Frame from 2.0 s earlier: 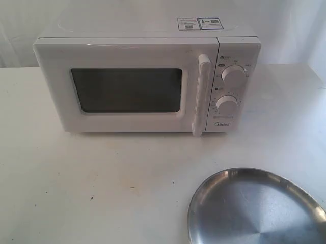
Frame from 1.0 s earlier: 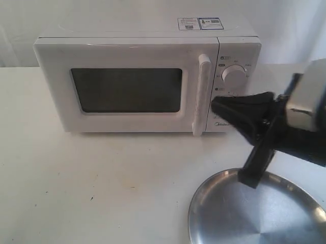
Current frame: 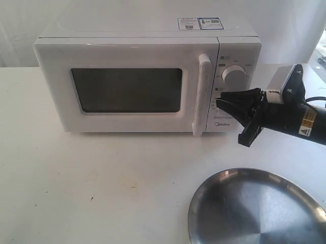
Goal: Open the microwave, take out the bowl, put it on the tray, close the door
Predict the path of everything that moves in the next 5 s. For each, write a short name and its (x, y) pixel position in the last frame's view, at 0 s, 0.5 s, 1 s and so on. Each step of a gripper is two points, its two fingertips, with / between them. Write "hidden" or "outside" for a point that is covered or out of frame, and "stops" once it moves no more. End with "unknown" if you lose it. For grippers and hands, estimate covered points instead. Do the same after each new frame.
white microwave door: (129, 86) (129, 86) (129, 89) (128, 94) (127, 97) (126, 99) (116, 114) (114, 116) (53, 147) (36, 147) (31, 147)
black robot gripper: (216, 103)/(221, 95) (186, 115)/(199, 95) (181, 115)/(190, 102) (179, 123)/(182, 114) (181, 137)/(183, 127) (190, 158)/(195, 144) (176, 152)/(178, 134) (225, 81)/(223, 43) (163, 109)/(165, 104) (130, 105)/(145, 85) (125, 107)/(141, 84)

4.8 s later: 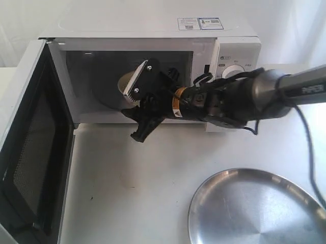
white microwave door: (32, 147) (31, 147) (31, 147) (31, 147) (31, 147) (31, 147) (52, 139) (89, 124) (121, 103) (129, 86) (129, 86)
cream bowl: (143, 88) (148, 80) (186, 101) (254, 174) (252, 177) (250, 181) stops
black robot gripper: (121, 112)/(142, 83) (130, 100)/(140, 84) (168, 118)/(176, 106) (233, 186)/(241, 177) outside outside outside outside (77, 70)/(85, 56) (129, 68)/(140, 48) (197, 109)/(205, 64)

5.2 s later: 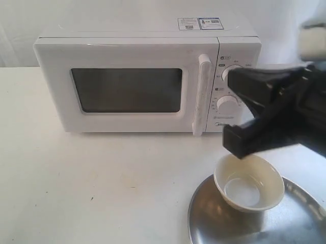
black robot gripper: (225, 137)/(229, 77) (223, 118)/(226, 105) outside outside outside outside outside outside outside outside outside

